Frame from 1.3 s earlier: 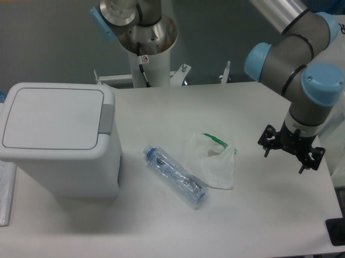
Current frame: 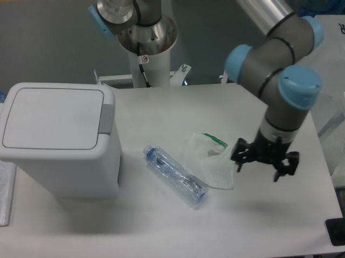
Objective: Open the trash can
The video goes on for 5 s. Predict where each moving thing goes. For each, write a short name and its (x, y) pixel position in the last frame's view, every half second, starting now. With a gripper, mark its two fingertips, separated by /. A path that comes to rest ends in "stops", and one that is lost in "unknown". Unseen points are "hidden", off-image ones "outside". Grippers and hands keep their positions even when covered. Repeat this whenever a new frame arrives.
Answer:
gripper: (278, 176)/(244, 168) (230, 187)/(194, 179) (220, 186)/(184, 177) (217, 186)/(181, 178) (217, 186)/(182, 177) (217, 183)/(181, 175) (220, 179)/(184, 172) (220, 179)/(184, 171) (215, 170)/(179, 162) (187, 141)/(151, 132) (162, 129)/(124, 118)

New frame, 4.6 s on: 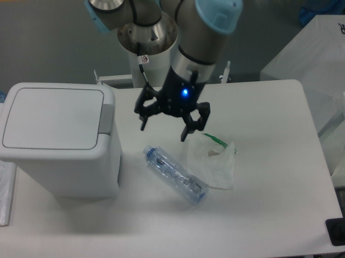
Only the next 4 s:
white trash can lid: (53, 118) (53, 118) (53, 118) (34, 107) (14, 96) (6, 97) (4, 99) stops
gripper: (179, 137)/(142, 127) (156, 130)/(118, 118) (146, 135)/(109, 124) (150, 134)/(113, 123) (150, 134)/(113, 124) (160, 135)/(120, 124) (232, 158)/(193, 153) (275, 170)/(240, 163) (292, 182)/(259, 168)

